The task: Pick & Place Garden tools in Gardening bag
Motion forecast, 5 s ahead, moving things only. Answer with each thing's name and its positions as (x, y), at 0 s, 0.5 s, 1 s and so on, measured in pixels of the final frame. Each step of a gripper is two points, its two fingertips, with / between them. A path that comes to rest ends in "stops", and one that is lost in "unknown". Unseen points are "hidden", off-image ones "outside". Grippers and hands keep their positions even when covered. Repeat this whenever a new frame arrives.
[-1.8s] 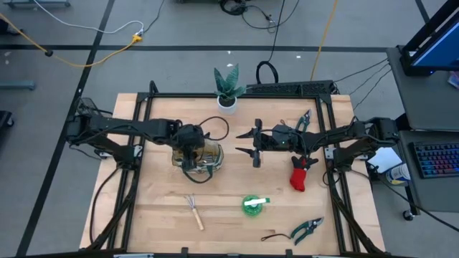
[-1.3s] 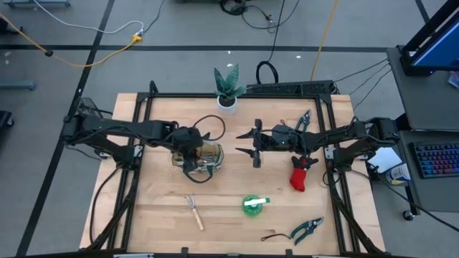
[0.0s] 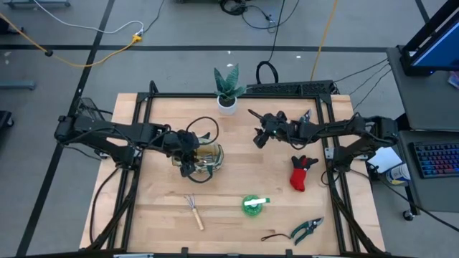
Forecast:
green-handled pruning shears: (303, 124) (303, 124) (303, 124) (303, 124) (303, 124) (303, 123) (302, 123) (301, 123) (300, 121) (297, 122) (288, 121)
robot's right gripper: (255, 128)/(261, 123) (269, 126)/(276, 122) (282, 126)/(290, 124) (294, 127)/(302, 125) (296, 127)/(305, 126) (297, 130)/(305, 129) (297, 130)/(303, 129) (298, 129)/(301, 129) (295, 128)/(298, 128) (294, 128)/(296, 128) (284, 126)/(286, 125)

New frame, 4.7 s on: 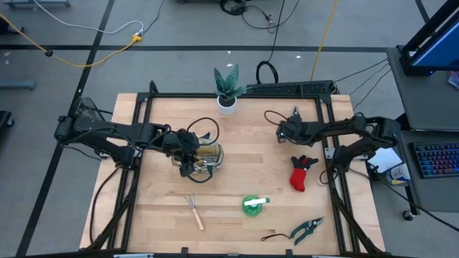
green-handled pruning shears: (296, 122) (284, 121) (272, 119) (260, 118) (253, 123) (247, 128) (243, 132) (243, 129) (243, 126) (241, 127) (238, 129)
robot's left gripper: (197, 154)/(199, 160) (197, 155)/(198, 162) (197, 156)/(198, 163) (197, 156)/(198, 163) (197, 156)/(198, 163) (197, 156)/(198, 163) (197, 155)/(198, 162) (198, 155)/(199, 162) (200, 155)/(201, 162) (200, 151)/(202, 158) (210, 145)/(211, 152)
robot's right gripper: (292, 129)/(294, 129) (279, 124)/(282, 123) (269, 126)/(271, 125) (262, 130)/(263, 128) (258, 134)/(259, 132) (253, 140)/(254, 137) (249, 143)/(250, 141) (248, 140)/(249, 138) (248, 138)/(248, 136) (244, 137)/(245, 135) (244, 140)/(244, 137)

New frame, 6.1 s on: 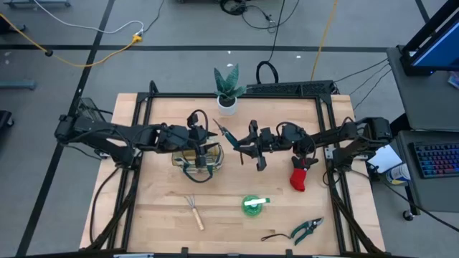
green-handled pruning shears: (227, 135) (227, 138) (227, 141) (228, 143) (229, 146) (228, 146) (226, 147) (218, 146) (208, 144) (203, 144) (201, 146)
robot's left gripper: (218, 135)/(219, 143) (226, 138)/(226, 146) (231, 140)/(231, 148) (235, 141)/(234, 150) (240, 146)/(239, 152) (240, 146)/(239, 150) (239, 145)/(238, 148) (232, 146)/(232, 149) (225, 140)/(225, 143) (208, 132)/(208, 134) (198, 138)/(198, 140)
robot's right gripper: (233, 147)/(233, 144) (234, 150)/(233, 147) (235, 154)/(234, 151) (237, 156)/(236, 153) (238, 156)/(236, 153) (238, 159)/(235, 153) stops

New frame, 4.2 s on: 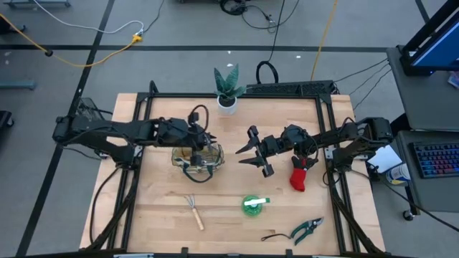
green-handled pruning shears: (204, 143) (202, 145) (200, 147) (199, 148) hidden hidden hidden hidden hidden hidden (202, 160)
robot's left gripper: (217, 138)/(217, 140) (204, 134)/(204, 136) (198, 139)/(198, 141) (197, 146)/(198, 149) (194, 153)/(194, 155) (193, 156)/(193, 159) (193, 157)/(193, 162) (194, 156)/(193, 162) (193, 158)/(193, 162) (194, 156)/(194, 160) (197, 157)/(197, 162)
robot's right gripper: (238, 160)/(236, 153) (238, 160)/(236, 153) (238, 160)/(236, 153) (238, 160)/(236, 153) (238, 161)/(236, 153) (238, 161)/(235, 154) (238, 161)/(235, 154) (238, 162)/(235, 155) (237, 165)/(234, 155) (238, 169)/(235, 160) (239, 176)/(236, 167)

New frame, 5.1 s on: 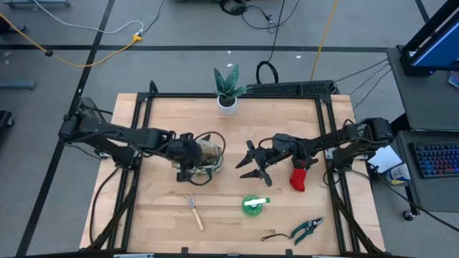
robot's left gripper: (198, 160)/(198, 164) (198, 175)/(197, 180) (194, 187)/(192, 192) (199, 198)/(196, 202) (200, 200)/(196, 207) (199, 207)/(194, 213) (199, 210)/(193, 215) (200, 211)/(195, 217) stops

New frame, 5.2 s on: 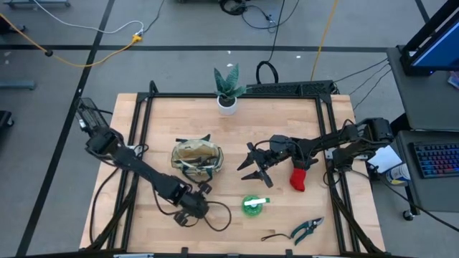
hand rake with wooden handle: (196, 210) (200, 199) (200, 187) (204, 178) (206, 168) (204, 162) (199, 157) (196, 156) (195, 156) stops
robot's left gripper: (203, 208)/(201, 210) (207, 198)/(205, 201) (209, 187)/(207, 191) (211, 179)/(210, 183) (213, 168)/(212, 171) (213, 161)/(212, 165) (202, 155)/(202, 159) (200, 155)/(200, 158) (196, 157)/(196, 161) (196, 161)/(196, 164) (195, 162)/(194, 165)

